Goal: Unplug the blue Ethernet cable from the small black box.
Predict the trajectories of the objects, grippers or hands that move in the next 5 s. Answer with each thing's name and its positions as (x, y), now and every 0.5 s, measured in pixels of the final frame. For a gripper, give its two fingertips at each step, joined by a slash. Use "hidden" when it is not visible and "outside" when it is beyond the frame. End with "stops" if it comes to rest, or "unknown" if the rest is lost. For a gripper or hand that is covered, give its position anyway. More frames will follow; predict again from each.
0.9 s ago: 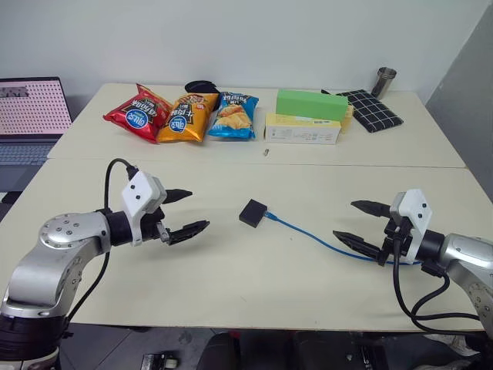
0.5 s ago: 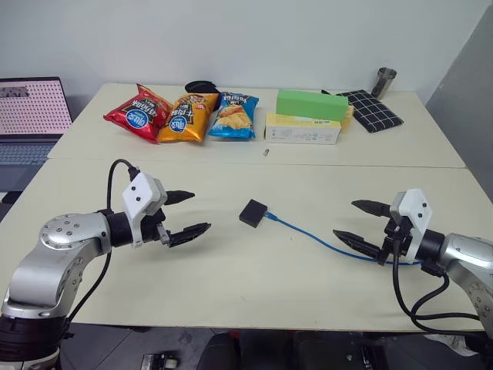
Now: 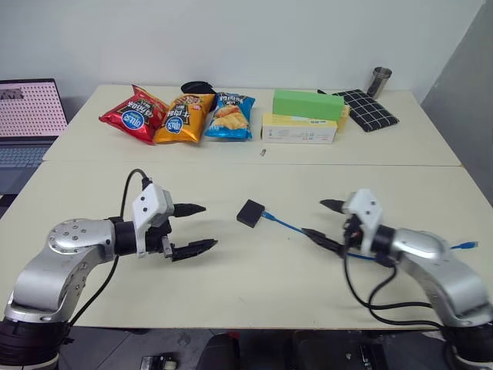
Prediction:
small black box: (253, 214) (253, 214) (253, 216) (242, 215) (234, 211) (235, 211) (240, 220) (247, 229) (248, 233) (246, 237) (243, 241)
blue Ethernet cable: (370, 258) (370, 258) (370, 260) (361, 243) (355, 236) (354, 236) (362, 238) (369, 244) (370, 247) (372, 248) (376, 249)
left gripper: (206, 209)/(218, 241) (213, 217)/(222, 250) (212, 213)/(223, 245) (224, 205)/(237, 225) (233, 203)/(241, 217) (237, 206)/(242, 216) (243, 216)/(246, 224) (249, 224)/(250, 235) (249, 227)/(250, 239) (248, 231)/(248, 244) (245, 235)/(246, 248)
right gripper: (320, 202)/(301, 229) (277, 206)/(263, 225) (271, 214)/(267, 221) (259, 205)/(259, 211) (253, 198)/(254, 205) (252, 195)/(253, 205) (264, 197)/(263, 224) (265, 213)/(261, 238) (263, 223)/(261, 237) (267, 229)/(266, 237) (277, 232)/(277, 237)

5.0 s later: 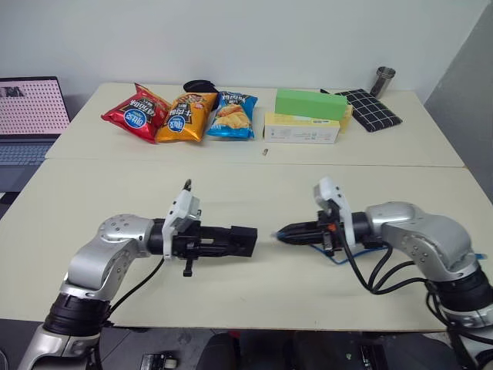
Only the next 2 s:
small black box: (243, 241) (230, 215) (216, 180) (200, 179) (198, 181)
blue Ethernet cable: (376, 249) (404, 242) (407, 236) stops
left gripper: (245, 235)/(246, 248) (231, 211)/(234, 221) (214, 178)/(222, 185) (195, 178)/(208, 184) (184, 186)/(207, 195)
right gripper: (277, 232)/(277, 237) (330, 169)/(324, 176) (325, 159)/(307, 180) (290, 172)/(275, 198) (290, 173)/(274, 199)

